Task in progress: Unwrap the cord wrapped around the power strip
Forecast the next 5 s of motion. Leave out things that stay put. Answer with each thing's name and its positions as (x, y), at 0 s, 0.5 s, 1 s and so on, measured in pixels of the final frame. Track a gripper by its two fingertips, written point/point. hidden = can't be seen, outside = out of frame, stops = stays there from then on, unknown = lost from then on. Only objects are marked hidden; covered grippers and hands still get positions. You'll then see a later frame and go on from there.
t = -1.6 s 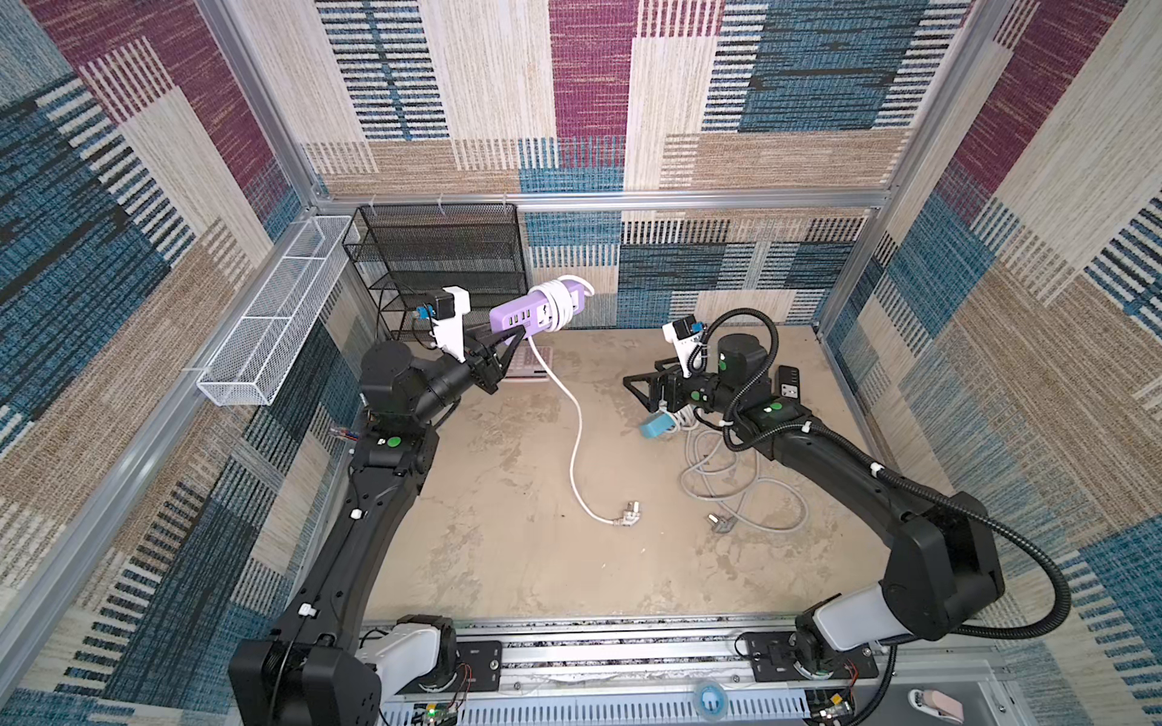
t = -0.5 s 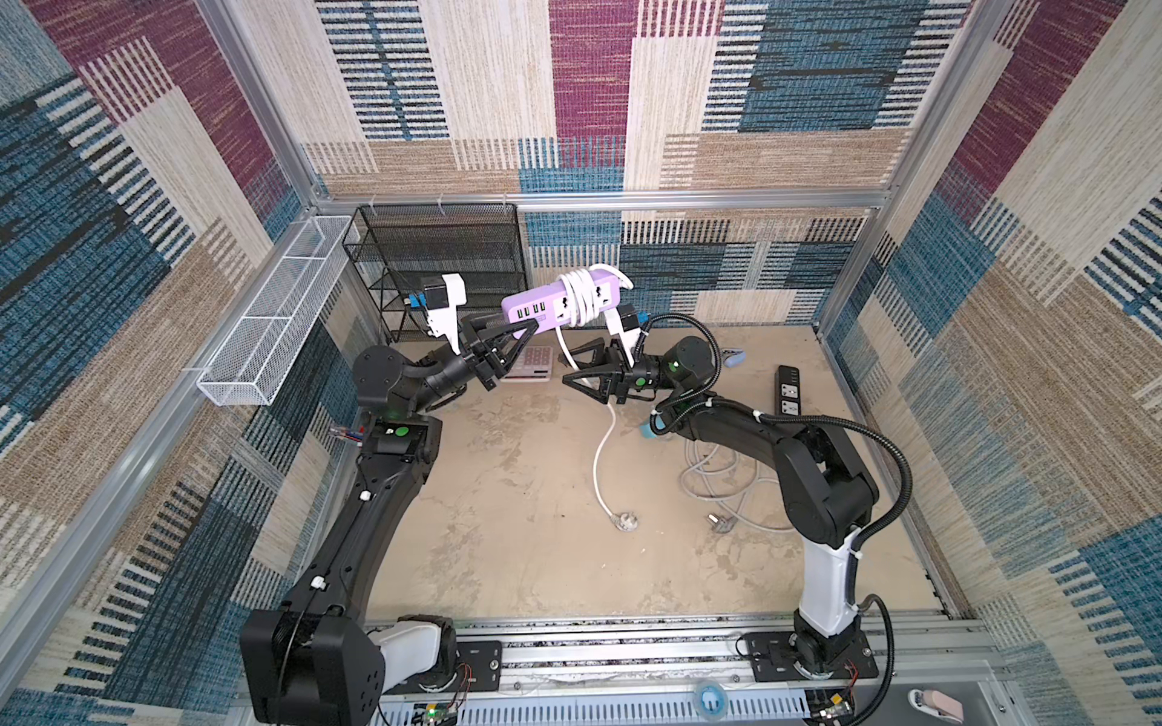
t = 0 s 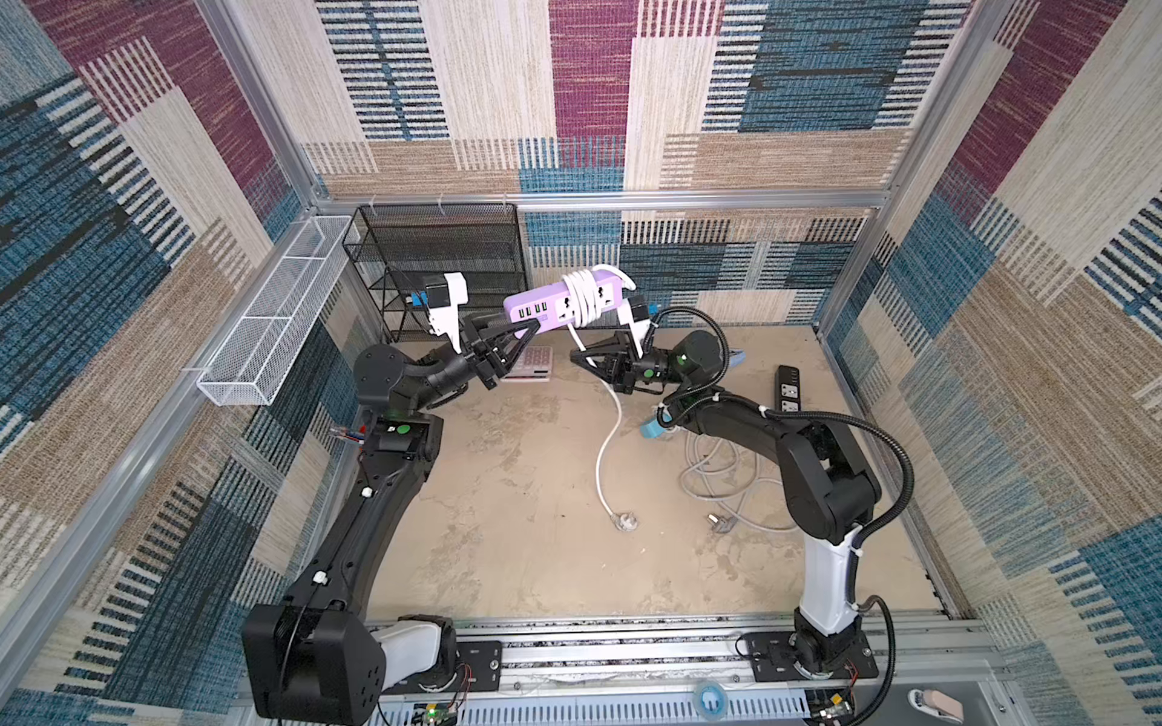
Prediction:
purple power strip: (563, 299) (560, 300) (556, 301) (546, 294) (574, 302) (606, 324) (592, 330) (550, 321) (517, 315) (509, 316) (507, 315)
white power cord: (606, 396) (624, 364) (641, 333) (620, 330) (625, 350) (656, 356) (680, 339) (675, 344) (656, 368) (646, 382) (637, 404)
robot's left gripper: (529, 312)/(536, 321) (535, 313)/(541, 322) (528, 315)/(537, 323) (512, 309)/(522, 315) (535, 303)/(541, 311) (595, 339)/(598, 349) (583, 343)/(591, 349) (524, 332)/(538, 338) (489, 332)/(507, 337) stops
robot's right gripper: (573, 355)/(573, 353) (610, 274)/(611, 272) (639, 272)/(639, 269) (638, 367)/(638, 365) (612, 384)/(612, 383) (628, 309)/(629, 308) (694, 282)/(696, 280) (708, 350)/(711, 350) (716, 416)/(719, 417) (711, 446)/(713, 447) (697, 433)/(717, 438)

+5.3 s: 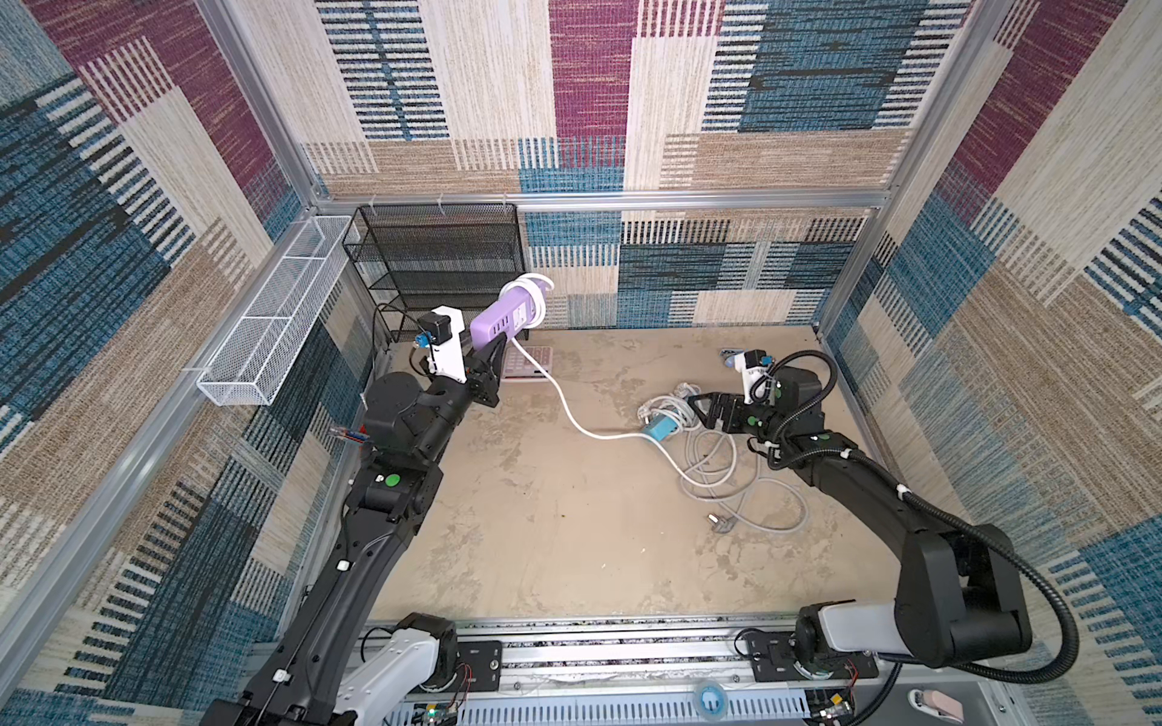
purple power strip: (507, 314) (541, 314) (566, 315) (574, 316) (574, 316) (564, 313) (540, 306) (570, 311) (600, 319) (617, 330) (561, 320)
white power cord: (632, 425) (640, 426) (645, 425) (649, 413) (654, 394) (650, 388) (632, 400) (638, 400) (655, 382) (675, 348) (672, 367)
robot's left gripper: (486, 331)/(504, 335) (518, 327)/(533, 335) (537, 327)/(548, 337) (541, 328)/(552, 339) (545, 327)/(555, 338) (529, 322)/(541, 331) (507, 321)/(522, 327) (540, 319)/(549, 328) (573, 329)/(578, 340) (583, 333)/(590, 341) (531, 330)/(545, 335)
robot's right gripper: (688, 400)/(720, 401) (637, 365)/(655, 343) (586, 382)/(588, 350) (569, 363)/(569, 362) (591, 297)/(591, 295) (641, 278)/(643, 275) (609, 385)/(609, 382) (568, 400)/(568, 397) (613, 315)/(615, 313) (685, 252)/(687, 249) (706, 312)/(708, 310)

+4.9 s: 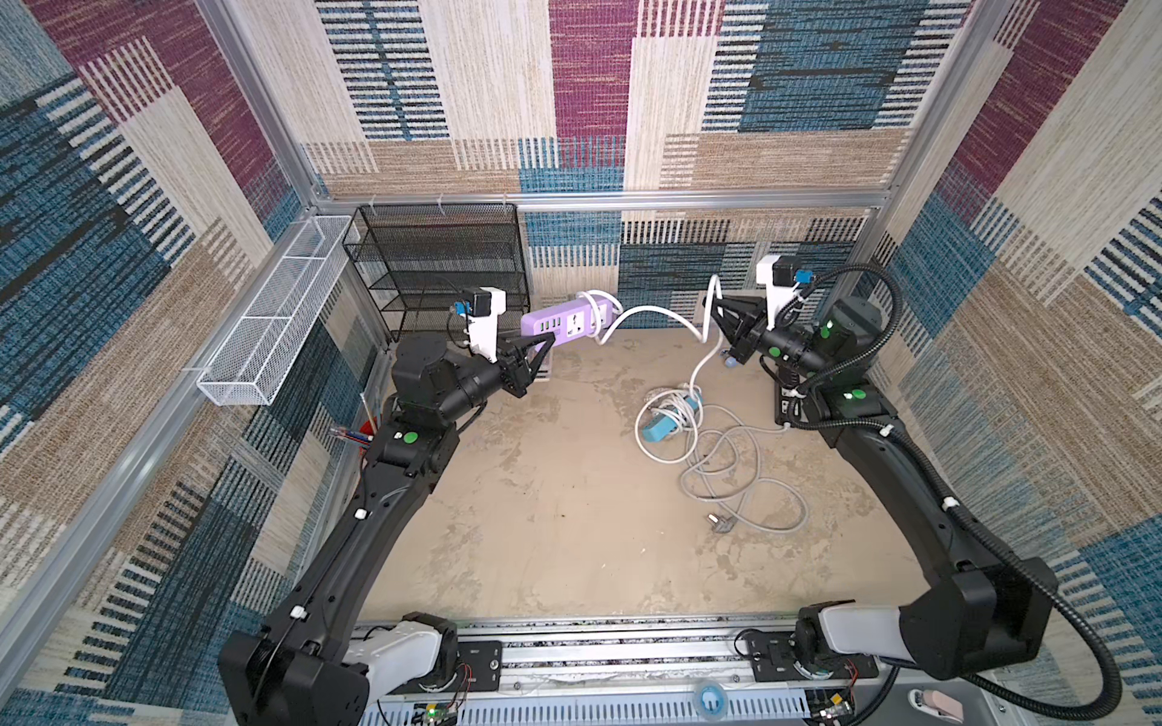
purple power strip: (568, 321) (514, 313) (489, 312) (488, 312) (517, 314) (546, 316) (572, 317) (586, 321) (591, 323) (570, 314) (557, 309)
white power cord: (675, 365) (653, 379) (640, 393) (635, 397) (614, 425) (617, 421) (624, 418) (626, 414) (638, 396) (644, 386) (630, 409)
robot's left gripper: (539, 330)/(553, 336) (488, 330)/(506, 334) (470, 331)/(489, 334) (469, 332)/(489, 335) (495, 330)/(513, 336) (522, 329)/(536, 338) (542, 329)/(553, 340) (551, 330)/(560, 342) (554, 330)/(562, 342) (537, 325)/(549, 335) (521, 322)/(535, 331)
robot's right gripper: (706, 300)/(708, 298) (702, 390)/(704, 389) (691, 447)/(694, 447) (685, 448)/(688, 448) (670, 411)/(701, 409) (642, 374)/(661, 360) (606, 367)/(613, 336) (587, 339)/(587, 330) (612, 294)/(613, 291) (661, 290)/(663, 286) (627, 383)/(628, 380)

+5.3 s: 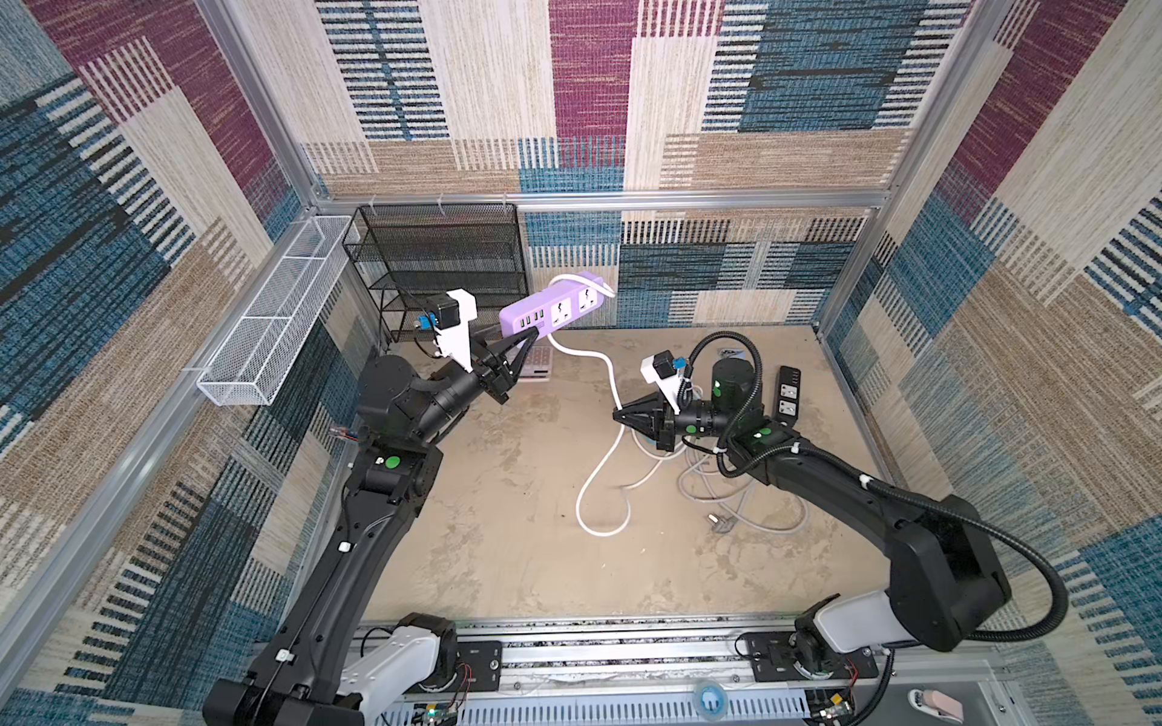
purple power strip: (552, 307) (585, 312) (598, 318) (591, 322) (528, 310) (487, 308) (477, 317) (485, 319) (498, 314) (526, 313) (567, 323)
white power cord: (621, 425) (626, 415) (644, 388) (666, 357) (654, 379) (637, 421) (629, 446) (625, 447) (623, 446) (621, 450) (619, 458)
robot's left gripper: (522, 321)/(536, 330) (551, 321)/(559, 329) (579, 332)/(586, 341) (561, 331)/(572, 336) (498, 325)/(516, 329) (459, 325)/(478, 328) (452, 331)/(472, 333) (462, 328)/(481, 331) (476, 324)/(494, 327) (502, 314)/(518, 319) (542, 322)/(555, 327)
robot's right gripper: (613, 416)/(614, 413) (589, 371)/(590, 369) (635, 266)/(637, 264) (710, 256)/(713, 254) (712, 343)/(715, 342) (664, 442)/(667, 442) (644, 475)/(647, 475) (635, 473)/(641, 473) (619, 437)/(652, 429) (622, 382)/(658, 354) (597, 357)/(629, 306)

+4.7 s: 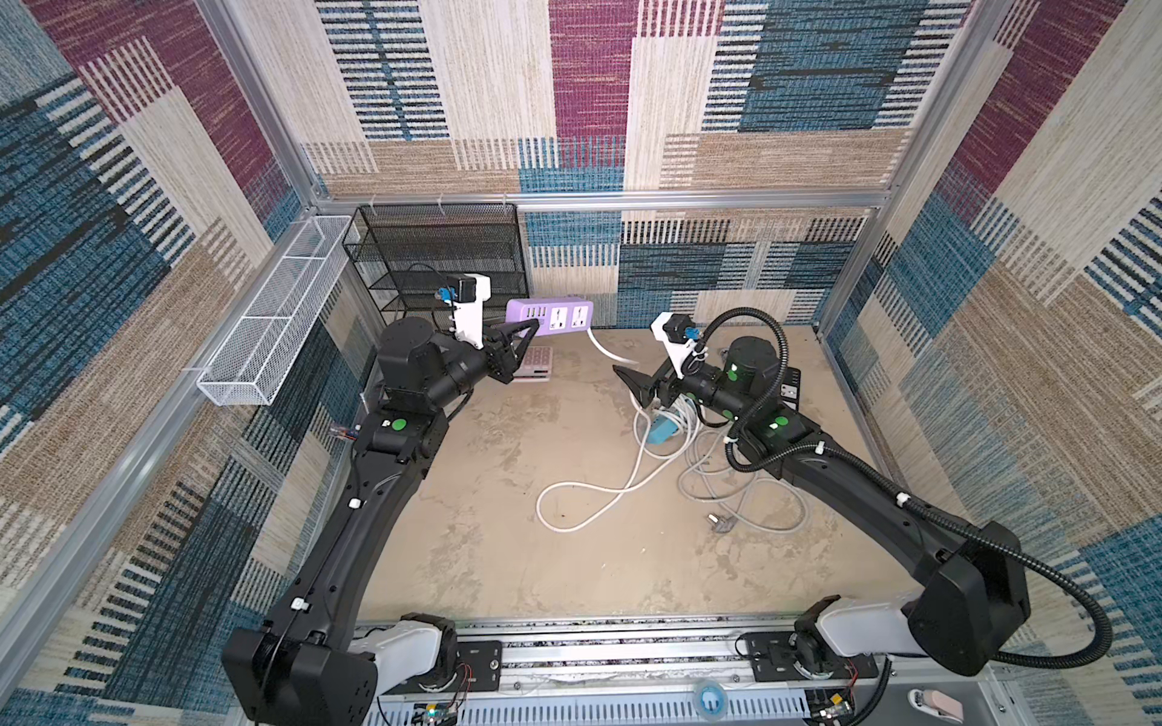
purple power strip: (548, 316) (583, 329) (586, 334) (586, 334) (587, 334) (634, 316) (726, 327) (763, 360) (763, 381) stops
white power cord: (617, 456) (621, 461) (621, 461) (621, 461) (622, 461) (631, 459) (640, 455) stops
robot's left gripper: (523, 318)/(537, 323) (553, 327)/(565, 333) (560, 330)/(571, 336) (560, 329)/(572, 335) (558, 327)/(570, 332) (530, 322)/(571, 339) stops
robot's right gripper: (613, 367)/(648, 327) (589, 351)/(618, 296) (583, 350)/(602, 306) (584, 349)/(596, 319) (584, 350)/(595, 322) (627, 324)/(644, 302) (735, 318)/(758, 314) (752, 364)/(773, 366) (754, 383)/(774, 386) (746, 374)/(788, 377) (696, 365)/(728, 359)

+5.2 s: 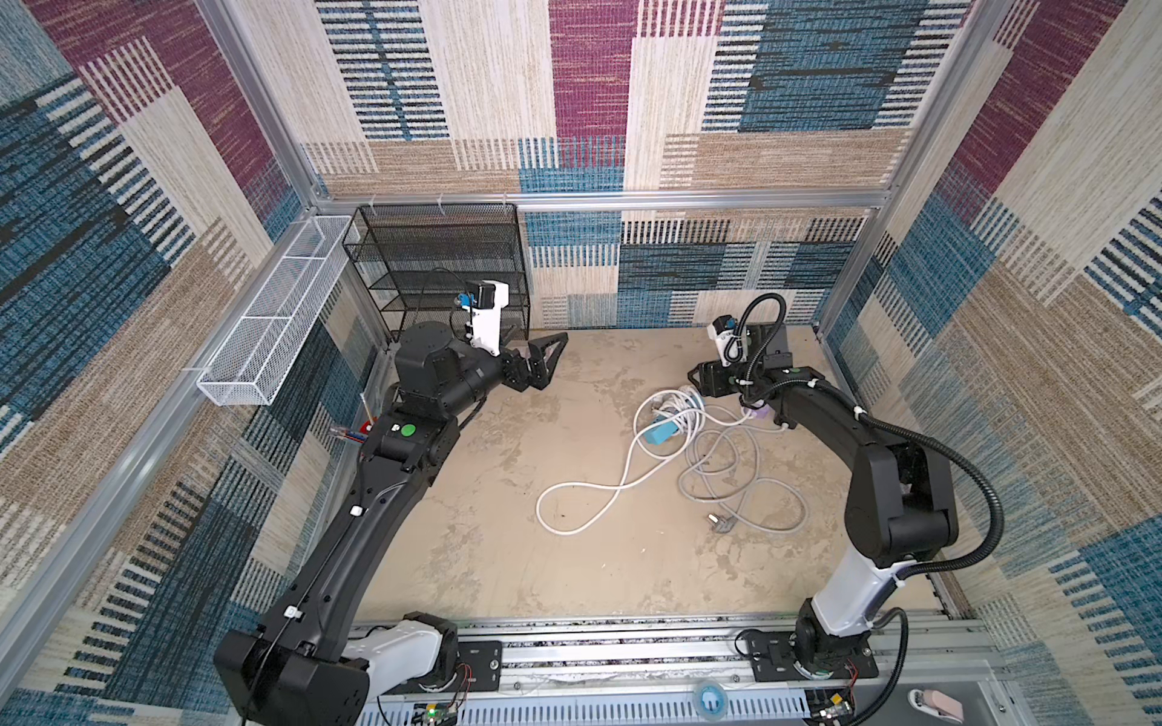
white power cord: (645, 456) (645, 456) (645, 456) (641, 445) (645, 413) (641, 419) (632, 447) (626, 473) stops
blue power strip: (674, 419) (674, 419) (674, 419) (670, 383) (665, 346) (656, 355) (651, 390) (657, 421) stops
robot's left gripper: (522, 322)/(566, 337) (522, 321)/(566, 337) (521, 321)/(566, 337) (522, 322)/(566, 337) (530, 325)/(572, 338) (557, 336)/(591, 342) (560, 336)/(592, 343) (557, 334)/(591, 341) (552, 336)/(587, 341) (543, 331)/(581, 338) (530, 326)/(573, 337)
robot's right gripper: (688, 376)/(714, 370) (684, 400)/(700, 397) (692, 398)/(695, 397) (683, 370)/(686, 368) (682, 329)/(684, 327) (679, 307)/(682, 305) (669, 385)/(671, 384) (656, 386)/(684, 376) (638, 401)/(666, 388) (604, 400)/(630, 387) (630, 400)/(657, 379)

